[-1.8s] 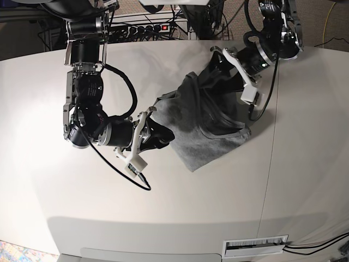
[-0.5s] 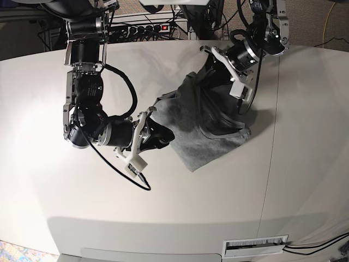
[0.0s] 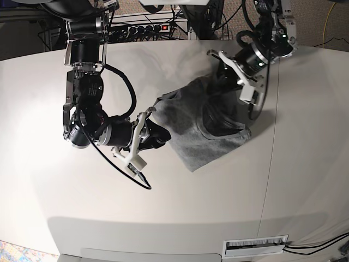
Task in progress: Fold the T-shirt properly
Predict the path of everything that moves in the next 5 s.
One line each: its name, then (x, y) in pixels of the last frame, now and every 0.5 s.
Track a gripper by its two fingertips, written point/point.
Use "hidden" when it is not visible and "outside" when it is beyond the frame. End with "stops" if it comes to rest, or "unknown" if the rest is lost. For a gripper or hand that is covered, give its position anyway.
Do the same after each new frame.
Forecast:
grey T-shirt: (203, 121) (214, 121) (220, 117) (223, 116) (223, 116) (225, 116) (227, 115) (223, 112) (222, 109) stops
robot's left gripper: (210, 95)/(209, 95) (253, 101)/(252, 100) (260, 97)/(259, 97) (276, 117)/(272, 114) (248, 111)/(246, 110) (231, 96)/(230, 96) (214, 90)/(213, 89) (248, 99)/(247, 99) (254, 120)/(253, 120) (280, 139)/(280, 138) (250, 109)/(250, 109)
robot's right gripper: (165, 131)/(161, 136) (165, 131)/(161, 136) (165, 131)/(161, 136) (166, 136)/(161, 141) (167, 156)/(166, 156) (204, 152)/(204, 152) (202, 130)/(202, 130) (188, 122)/(188, 123) (190, 116)/(190, 117) (190, 130)/(190, 130) (189, 138)/(189, 139)

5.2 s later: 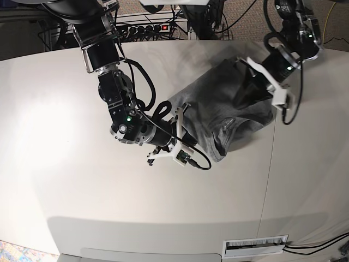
grey T-shirt: (221, 109) (225, 109) (233, 127) (234, 128) (234, 128) (250, 145) (269, 166) stops
robot's left gripper: (237, 108)/(236, 108) (218, 93)/(217, 93) (258, 118)/(258, 118) (232, 132)/(231, 132) (199, 123)/(199, 122) (220, 142)/(219, 142) (248, 165)/(248, 165) (246, 177)/(246, 177) (247, 155)/(247, 154) (263, 102)/(263, 102) (280, 36)/(279, 36)
robot's right gripper: (190, 138)/(189, 139) (183, 121)/(183, 121) (184, 117)/(184, 117) (146, 140)/(146, 140) (135, 139)/(135, 139) (140, 133)/(140, 133) (127, 120)/(127, 120) (120, 101)/(119, 102) (110, 88)/(110, 88) (86, 67)/(86, 67) (80, 22)/(80, 22)

